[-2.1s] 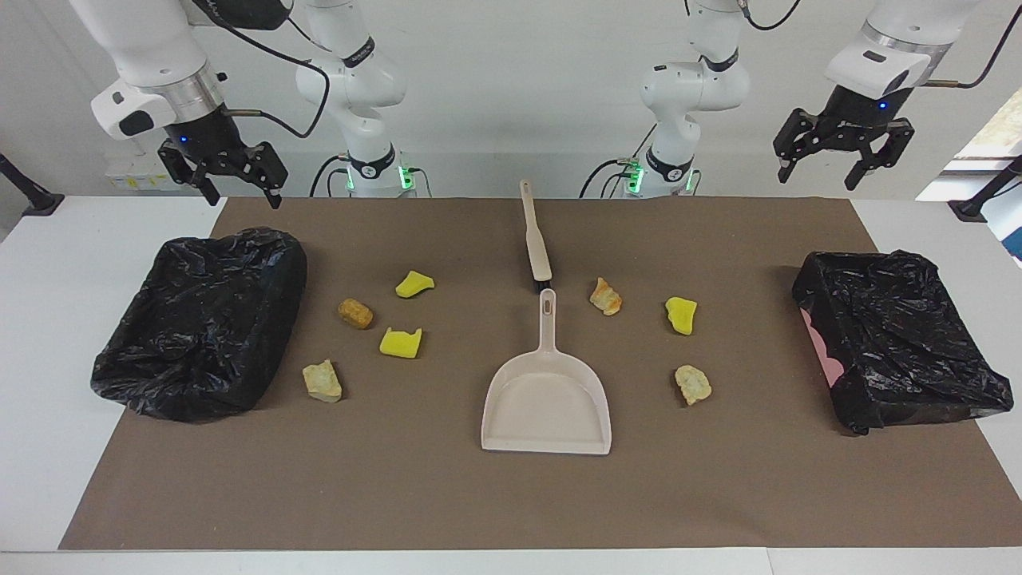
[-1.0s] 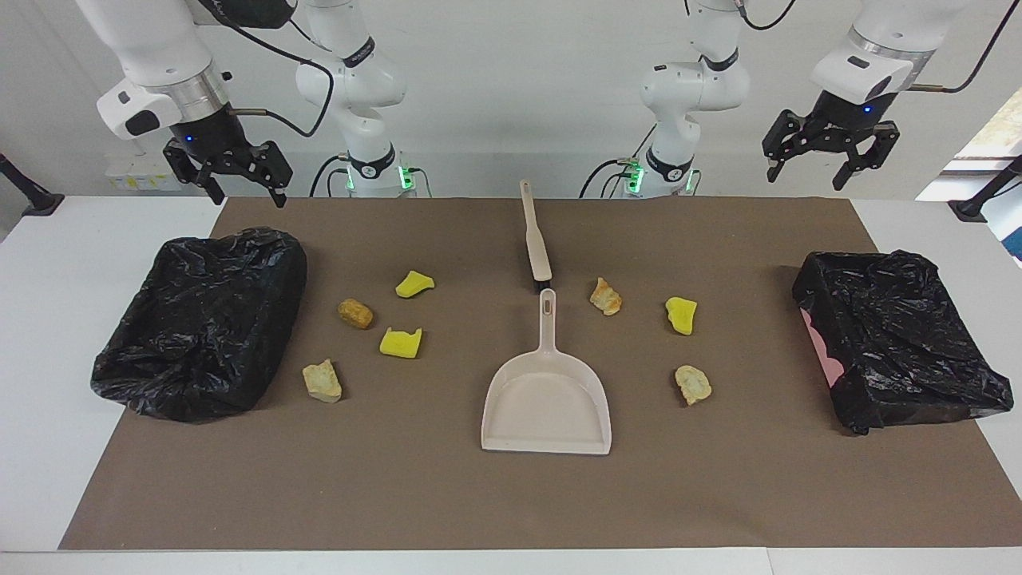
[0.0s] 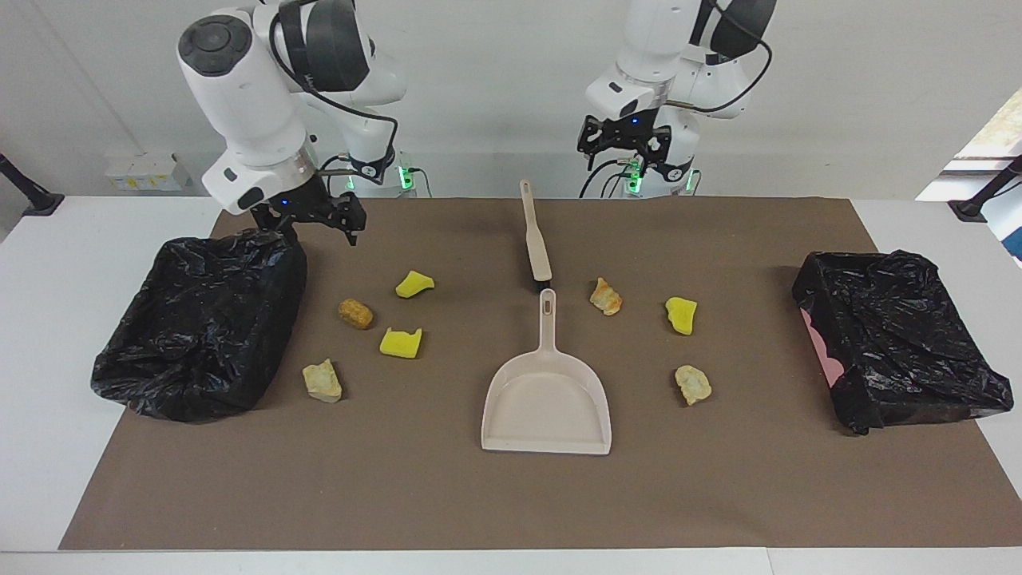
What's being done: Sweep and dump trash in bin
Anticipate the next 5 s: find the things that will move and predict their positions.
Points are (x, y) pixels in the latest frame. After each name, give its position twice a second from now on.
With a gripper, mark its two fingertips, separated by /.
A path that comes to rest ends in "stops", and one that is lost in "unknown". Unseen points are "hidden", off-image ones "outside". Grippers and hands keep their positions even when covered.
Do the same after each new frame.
beige dustpan: (546, 393) (546, 393) (546, 393) (546, 393) (546, 393) (545, 396) (515, 399) (511, 382) (517, 343) (514, 311) (509, 296)
beige hand brush: (537, 240) (537, 240) (537, 240) hidden hidden hidden hidden (593, 267) (684, 299) (725, 306) (738, 305)
robot's left gripper: (591, 169)/(639, 175) (537, 179)/(580, 182) (514, 195)/(552, 196) (510, 209)/(546, 208) (513, 209)/(541, 208) (522, 211)/(535, 210) (532, 209)/(542, 209) (582, 227)/(593, 227) (666, 253)/(678, 252) (751, 263)/(763, 263) (743, 259)/(755, 258)
robot's right gripper: (297, 242)/(352, 242) (397, 280)/(448, 281) (475, 305)/(523, 308) (522, 319)/(567, 320) (536, 326)/(560, 327) (539, 329)/(554, 329) (510, 323)/(526, 323) (471, 308)/(487, 304) (456, 289)/(468, 279) (445, 277)/(450, 265) (443, 283)/(445, 271)

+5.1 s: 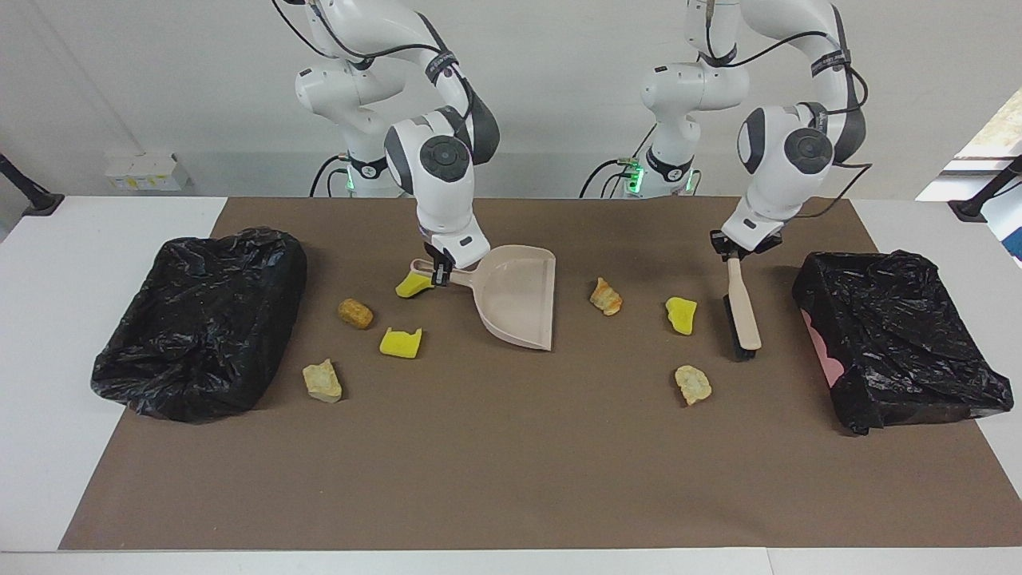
beige hand brush: (741, 305) (671, 295) (610, 281) (571, 268) (631, 300) (703, 338) (754, 367) (723, 361) (657, 330) (596, 307) (563, 294)
striped croissant: (605, 297) (603, 296) (562, 277) (536, 273) (534, 274) (535, 275) (531, 278) (532, 278) (532, 278) (530, 279) (521, 280)
yellow sponge piece: (682, 315) (645, 310) (589, 295) (546, 292) (540, 295) (538, 297) (534, 300) (535, 300) (535, 300) (530, 301) (514, 304)
pale bread piece with crust: (691, 383) (691, 383) (691, 383) (691, 383) (691, 383) (691, 383) (691, 383) (683, 378) (628, 344) (573, 321) (536, 313)
robot's left gripper: (726, 258)/(737, 257) (654, 250)/(665, 250) (595, 235)/(606, 235) (556, 222)/(567, 223) (587, 240)/(598, 240) (679, 286)/(691, 286) (745, 318)/(758, 319) (728, 312)/(740, 315) (669, 284)/(680, 289) (604, 261)/(615, 265) (559, 249)/(569, 251)
robot's right gripper: (443, 284)/(446, 272) (453, 293)/(455, 281) (462, 296)/(463, 284) (462, 296)/(463, 284) (459, 296)/(460, 284) (457, 295)/(459, 283) (454, 296)/(455, 284) (455, 295)/(456, 283) (454, 295)/(456, 283) (453, 295)/(455, 283) (443, 299)/(445, 287)

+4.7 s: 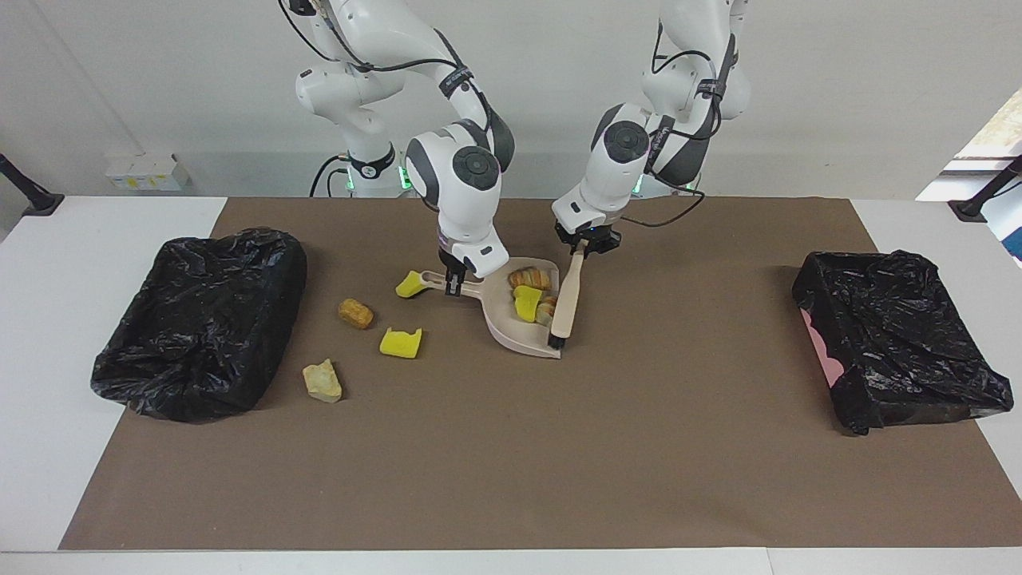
beige dustpan: (513, 302) (498, 306) (473, 314) (437, 319) (378, 323) (298, 316) (209, 288) (160, 279) (136, 276) (130, 275) (128, 260)
beige hand brush: (567, 295) (561, 291) (571, 273) (556, 241) (543, 227) (541, 222) stops
striped croissant: (529, 280) (513, 281) (489, 286) (456, 289) (404, 293) (331, 287) (248, 261) (201, 253) (177, 255) (184, 259) (211, 260)
yellow sponge piece: (527, 302) (501, 306) (477, 312) (443, 317) (386, 320) (305, 314) (218, 286) (168, 277) (142, 276) (146, 276) (170, 269)
pale bread piece with crust: (546, 311) (525, 315) (503, 321) (470, 325) (413, 330) (332, 322) (244, 294) (194, 287) (168, 289) (172, 294) (199, 298)
robot's left gripper: (573, 253)/(584, 256) (559, 247)/(570, 249) (572, 231)/(583, 231) (546, 199)/(556, 199) (530, 189)/(539, 189) (529, 188)/(539, 188) (518, 195)/(553, 194) (556, 221)/(598, 224) (629, 216)/(681, 221) (700, 195)/(757, 201) (751, 198)/(810, 203)
robot's right gripper: (451, 296)/(453, 284) (435, 303)/(437, 290) (407, 316)/(408, 303) (365, 323)/(366, 309) (299, 324)/(303, 310) (215, 316)/(221, 301) (125, 286)/(132, 272) (66, 266)/(74, 253) (33, 259)/(41, 245) (35, 251)/(44, 237) (31, 226)/(40, 212)

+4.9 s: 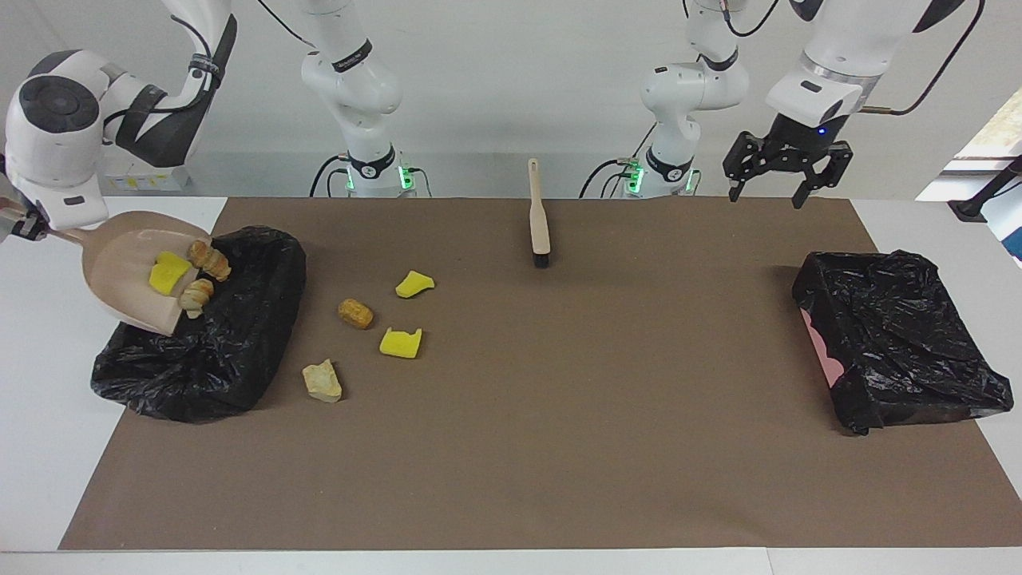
beige dustpan: (133, 267) (114, 238) (142, 243) (198, 256) (286, 284) (370, 315) (447, 341) (477, 343) (524, 351) (541, 358) (549, 363)
yellow sponge piece: (169, 272) (173, 259) hidden hidden hidden (177, 294) stops
robot's left gripper: (736, 198)/(795, 203) (779, 190)/(839, 196) (784, 175)/(844, 181) (785, 175)/(845, 181) (784, 174)/(844, 181) (785, 175)/(845, 179) stops
robot's right gripper: (38, 233)/(47, 219) (5, 192)/(17, 178) (1, 185)/(12, 170) (100, 218)/(109, 205) (206, 254)/(213, 240) (300, 280)/(310, 269) (394, 282)/(407, 274) (451, 275)/(466, 272) (518, 282)/(533, 282) (534, 296)/(558, 296) (515, 245)/(558, 245)

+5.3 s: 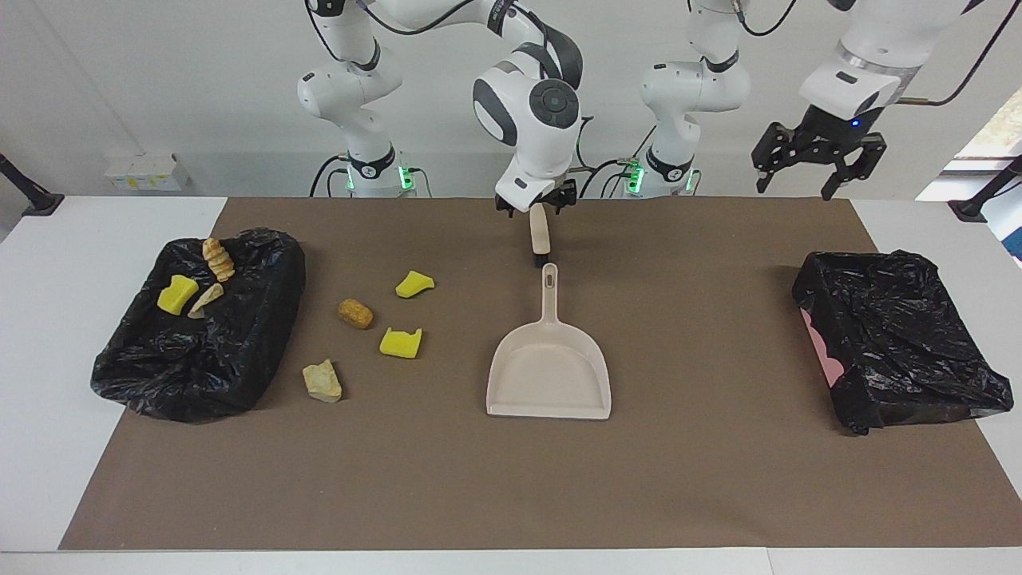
beige dustpan: (549, 363) (549, 363) (549, 363) (549, 363) (549, 363) (547, 363) (550, 360) (561, 348) (567, 334) (568, 322) (567, 312)
beige hand brush: (540, 219) (540, 219) (540, 219) (540, 219) (540, 219) (530, 226) (498, 240) (443, 262) (365, 300) (303, 332) (309, 357)
robot's left gripper: (767, 188)/(827, 194) (649, 244)/(703, 254) (563, 276)/(610, 285) (537, 301)/(581, 309) (533, 303)/(575, 310) (549, 311)/(568, 315) (557, 313)/(571, 317) (592, 296)/(604, 303) (605, 293)/(614, 303) (612, 288)/(620, 299) (611, 283)/(617, 294)
robot's right gripper: (512, 216)/(555, 213) (517, 196)/(556, 193) (515, 186)/(551, 184) (521, 187)/(549, 185) (529, 190)/(542, 190) (531, 195)/(541, 194) (503, 198)/(514, 198) (452, 218)/(463, 220) (367, 253)/(379, 254) (272, 281)/(286, 281) (283, 304)/(296, 303)

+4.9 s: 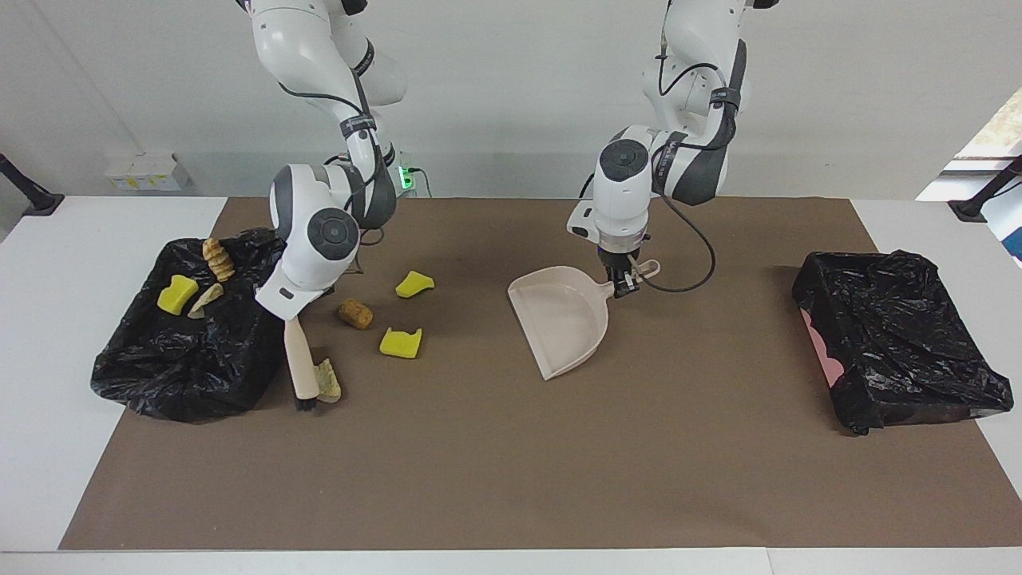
beige hand brush: (300, 358) (344, 352) (405, 338) (483, 313) (521, 299) (459, 295) (372, 296) (335, 283) (347, 269) (393, 280) (441, 286)
pale yellow chunk: (324, 380) (365, 370) (424, 354) (507, 329) (548, 318) (553, 318) (550, 317) (546, 313) stops
yellow sponge piece: (401, 342) (403, 341) (441, 332) (516, 310) (559, 295) (563, 293) (560, 291) (556, 288) stops
small brown bread roll: (355, 313) (355, 313) (355, 313) (355, 313) (355, 313) (355, 313) (355, 313) (355, 313) (365, 315) (412, 326) (455, 337)
yellow sponge wedge: (415, 284) (415, 284) (415, 284) (415, 284) (415, 284) (415, 284) (415, 284) (415, 284) (415, 284) (421, 284) (457, 281)
robot's right gripper: (279, 303)/(292, 301) (321, 303)/(334, 301) (387, 292)/(399, 290) (466, 272)/(477, 269) (503, 257)/(514, 254) (460, 246)/(471, 243) (376, 244)/(388, 245) (330, 236)/(342, 239) (353, 224)/(364, 226) (396, 239)/(407, 240) (449, 249)/(459, 249)

